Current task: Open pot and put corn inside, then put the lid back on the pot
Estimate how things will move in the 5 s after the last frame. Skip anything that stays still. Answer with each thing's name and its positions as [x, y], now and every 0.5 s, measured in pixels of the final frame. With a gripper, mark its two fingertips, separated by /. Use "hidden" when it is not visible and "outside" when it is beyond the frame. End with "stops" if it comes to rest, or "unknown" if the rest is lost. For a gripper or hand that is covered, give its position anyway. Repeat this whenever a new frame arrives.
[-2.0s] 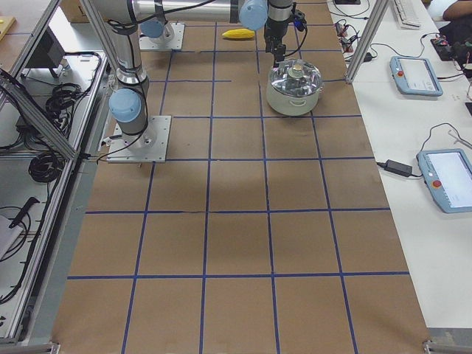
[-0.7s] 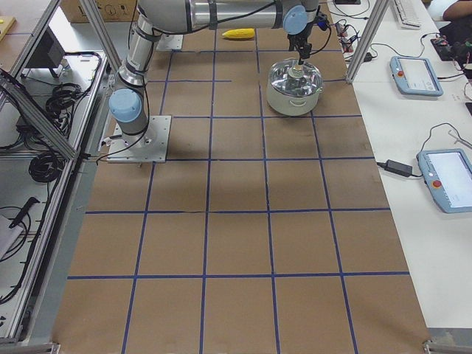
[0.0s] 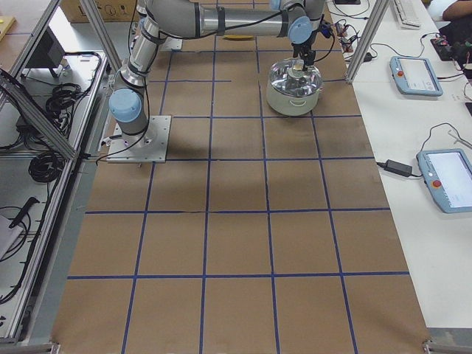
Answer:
glass pot lid: [295, 77] [291, 71] [288, 64] [280, 58] [267, 60] [259, 70] [256, 75] stops
robot's left gripper: outside outside outside outside outside [243, 4]/[243, 12] [242, 22]/[241, 30] [242, 30]/[241, 38] [244, 33]/[244, 37] [255, 26]/[255, 29] [271, 24]/[271, 26]
robot's right gripper: [295, 60]/[303, 72] [294, 64]/[300, 73] [292, 61]/[296, 68] [282, 45]/[286, 53] [262, 45]/[266, 54] [255, 61]/[259, 69] stops

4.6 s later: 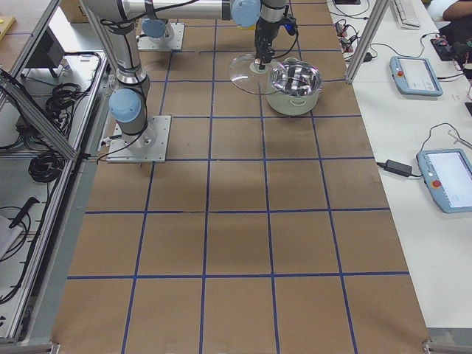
glass pot lid: [258, 74] [258, 74] [257, 74] [257, 73] [257, 73] [258, 73] [259, 72] [260, 71] [265, 70] [279, 71] [289, 74]
yellow corn cob: hidden hidden [289, 40] [297, 54] [301, 69] [297, 85] [295, 91] stops
robot's left gripper: [257, 25]/[257, 28] [275, 25]/[275, 27] [292, 40]/[292, 42] [302, 53]/[302, 55] [305, 64]/[306, 69] [305, 55]/[306, 66] [298, 30]/[299, 40] [274, 1]/[275, 10] outside stops
robot's right gripper: [258, 61]/[261, 69] [257, 62]/[261, 69] [257, 61]/[261, 69] [258, 60]/[261, 68] [258, 60]/[261, 68] [258, 60]/[262, 68] [258, 60]/[262, 68] [259, 60]/[262, 67] [266, 57]/[269, 64] [280, 59]/[284, 66] [286, 63]/[291, 70]

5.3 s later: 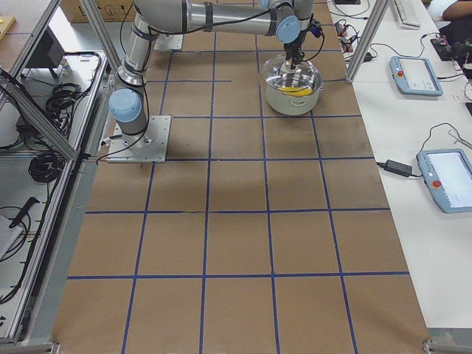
robot's right gripper: [288, 61]/[293, 68] [291, 63]/[296, 69] [292, 65]/[297, 71] [293, 66]/[298, 73] [293, 68]/[298, 74] [293, 66]/[298, 72] [293, 65]/[297, 72] [295, 63]/[302, 73] [295, 61]/[304, 73] [296, 64]/[305, 77] [297, 66]/[306, 78]

